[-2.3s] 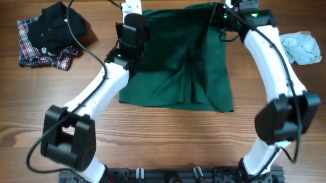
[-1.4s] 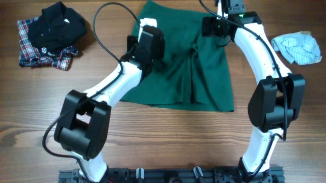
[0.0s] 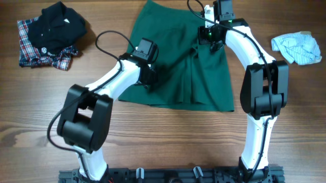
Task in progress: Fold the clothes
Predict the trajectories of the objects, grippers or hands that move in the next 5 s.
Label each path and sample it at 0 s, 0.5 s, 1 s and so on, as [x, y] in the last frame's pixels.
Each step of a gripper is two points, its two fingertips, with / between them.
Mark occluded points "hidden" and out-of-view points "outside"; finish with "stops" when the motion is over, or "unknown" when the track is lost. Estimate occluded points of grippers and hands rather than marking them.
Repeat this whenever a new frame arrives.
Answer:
dark green garment: [178, 62] [178, 62] [178, 63] [177, 65] [179, 68] [181, 71] [182, 74] [181, 74] [181, 72] [176, 69] [171, 67]
robot's left gripper: [150, 79]/[150, 79] [150, 82]/[150, 82] [150, 80]/[150, 80] [127, 64]/[127, 64] [127, 51]/[127, 51] [145, 67]/[145, 67] [147, 85]/[147, 85] [143, 80]/[143, 80] [134, 59]/[134, 59] [122, 43]/[122, 43] [123, 40]/[128, 39]
robot's right gripper: [200, 37]/[201, 36] [206, 35]/[207, 35] [208, 42]/[208, 42] [215, 54]/[215, 54] [212, 82]/[212, 82] [216, 43]/[227, 46] [215, 39]/[223, 40] [215, 39]/[223, 41] [215, 41]/[223, 42] [215, 42]/[223, 43] [215, 42]/[232, 43]

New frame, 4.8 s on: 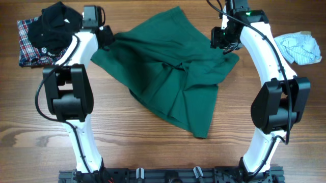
dark green garment: [172, 67] [171, 68] [171, 68] [171, 68] [171, 68] [171, 68] [170, 67] [167, 66] [164, 65] stops
robot's left gripper: [106, 39]/[107, 39] [151, 62]/[163, 60] [187, 99]/[207, 104] [191, 121]/[208, 130] [191, 127]/[207, 137] [190, 128]/[204, 140] [191, 135]/[191, 135] [168, 131]/[168, 131] [140, 116]/[140, 116] [129, 110]/[130, 110] [129, 110]/[129, 110]
robot's right gripper: [212, 44]/[225, 45] [229, 49]/[248, 54] [246, 45]/[263, 55] [250, 43]/[267, 54] [257, 42]/[274, 53] [257, 40]/[274, 51] [257, 40]/[274, 51] [257, 41]/[274, 52] [255, 42]/[271, 53] [233, 47]/[248, 52] [218, 62]/[232, 62]

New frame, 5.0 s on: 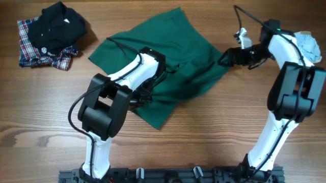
dark green garment: [162, 65] [162, 65] [167, 66] [178, 70] [183, 72] [194, 75] [198, 76] stops
robot's left gripper: [129, 110]/[129, 110] [129, 110]/[129, 110] [130, 108]/[130, 108] [121, 96]/[121, 96] [112, 89]/[112, 89] [115, 74]/[115, 74] [140, 62]/[140, 62] [136, 54]/[155, 52] [132, 47]/[146, 43] [137, 44]/[150, 40] [141, 43]/[147, 42]
robot's right gripper: [218, 62]/[232, 62] [218, 66]/[225, 65] [231, 74]/[232, 74] [243, 82]/[244, 83] [243, 93]/[243, 94] [258, 78]/[276, 92] [251, 42]/[258, 46] [228, 43]/[240, 48] [228, 44]/[240, 49] [228, 47]/[239, 52] [228, 49]/[238, 54]

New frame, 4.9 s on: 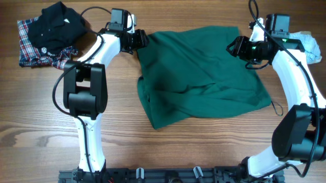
dark green garment: [199, 76] [198, 76] [197, 75] [197, 75] [197, 75] [195, 74] [191, 73] stops
robot's left gripper: [139, 44]/[149, 41] [139, 41]/[139, 41] [130, 31]/[130, 31] [127, 41]/[139, 39] [141, 43]/[145, 43] [135, 31]/[135, 31] [119, 19]/[119, 19] [115, 41]/[133, 37] [150, 80]/[171, 82] [147, 100]/[169, 104] [147, 93]/[167, 100]
robot's right gripper: [228, 49]/[239, 54] [228, 51]/[238, 55] [228, 52]/[238, 56] [228, 52]/[238, 56] [228, 53]/[238, 57] [227, 54]/[238, 59] [228, 55]/[238, 59] [235, 49]/[255, 57] [246, 49]/[265, 59] [252, 48]/[272, 59] [252, 48]/[271, 58]

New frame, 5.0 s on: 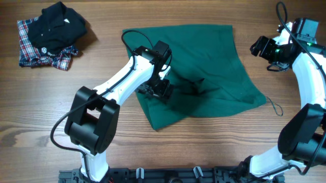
dark green garment: [190, 73] [190, 73] [190, 74] [190, 77] [190, 80] [190, 81] [190, 81] [190, 81] [190, 82] [194, 85] [200, 87]
robot's left gripper: [147, 93]/[167, 100] [156, 99]/[162, 101] [165, 114]/[165, 114] [174, 139]/[174, 139] [171, 161]/[171, 161] [171, 136]/[189, 151] [155, 114]/[177, 124] [155, 112]/[176, 122] [154, 112]/[176, 123] [153, 113]/[175, 123] [152, 112]/[176, 123]
robot's right gripper: [252, 48]/[271, 58] [251, 48]/[270, 58] [251, 48]/[270, 58] [254, 49]/[273, 59] [258, 49]/[278, 61] [259, 75]/[279, 91] [253, 93]/[269, 112] [246, 92]/[261, 110] [253, 100]/[254, 101] [268, 107]/[268, 107] [263, 101]/[282, 119]

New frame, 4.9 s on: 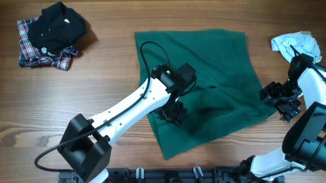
robot's left gripper: [152, 112]/[175, 123] [154, 109]/[179, 118] [164, 127]/[184, 145] [172, 124]/[186, 147] [180, 128]/[190, 152] [178, 131]/[187, 155] [174, 133]/[182, 156] [174, 136]/[180, 150] [174, 136]/[180, 149] [174, 136]/[180, 149] [178, 142]/[178, 142]
robot's right gripper: [263, 101]/[281, 118] [266, 89]/[285, 108] [266, 81]/[282, 100] [268, 75]/[281, 96] [269, 73]/[281, 94] [277, 74]/[286, 95] [278, 74]/[288, 96] [276, 77]/[285, 99] [275, 94]/[282, 117] [267, 100]/[272, 122] [264, 106]/[264, 106]

